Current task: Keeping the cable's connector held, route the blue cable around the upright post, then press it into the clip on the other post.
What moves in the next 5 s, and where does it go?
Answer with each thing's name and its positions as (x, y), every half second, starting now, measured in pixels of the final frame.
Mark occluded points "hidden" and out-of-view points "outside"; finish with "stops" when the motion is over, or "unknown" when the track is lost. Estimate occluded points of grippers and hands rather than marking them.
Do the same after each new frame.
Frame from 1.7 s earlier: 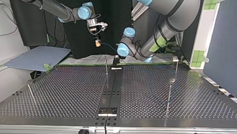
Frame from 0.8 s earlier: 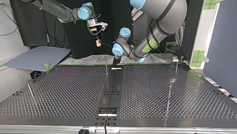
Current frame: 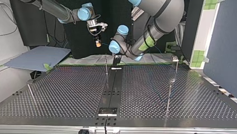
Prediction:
robot's left gripper: (114, 53) (115, 53) (112, 53) (110, 53) (110, 55) (109, 56) (109, 57) (110, 59) (111, 59) (113, 60) (114, 59)
robot's right gripper: (99, 44) (99, 44) (96, 43) (93, 44) (92, 47) (92, 48) (92, 51) (91, 54) (90, 54) (90, 56) (90, 52)

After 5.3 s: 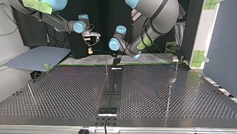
blue cable: (139, 65) (138, 65) (138, 66) (138, 66) (137, 67) (136, 68) (135, 69) stops
robot's left gripper: (113, 57) (112, 58) (111, 59) (112, 60) (114, 61) (114, 63) (115, 66) (113, 69) (114, 71) (115, 66) (119, 69)
robot's right gripper: (91, 51) (89, 55) (88, 56) (89, 57) (88, 58) (84, 60) (82, 62) (80, 64) (79, 66) (79, 65) (77, 68)

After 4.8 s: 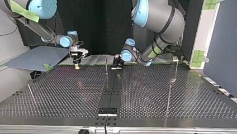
blue cable: (133, 70) (133, 70) (133, 70) (132, 69) (132, 66) (131, 62) (129, 59) (128, 58) (128, 57) stops
robot's left gripper: (117, 68) (120, 70) (119, 70) (118, 66) (115, 61) (111, 55) (110, 48) (109, 51) (107, 53) (108, 53) (109, 52)

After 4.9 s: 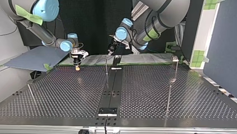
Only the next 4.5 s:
blue cable: (127, 56) (126, 54) (125, 51) stops
robot's left gripper: (109, 52) (109, 51) (109, 42) (114, 44) (118, 39) (122, 37) (123, 40) stops

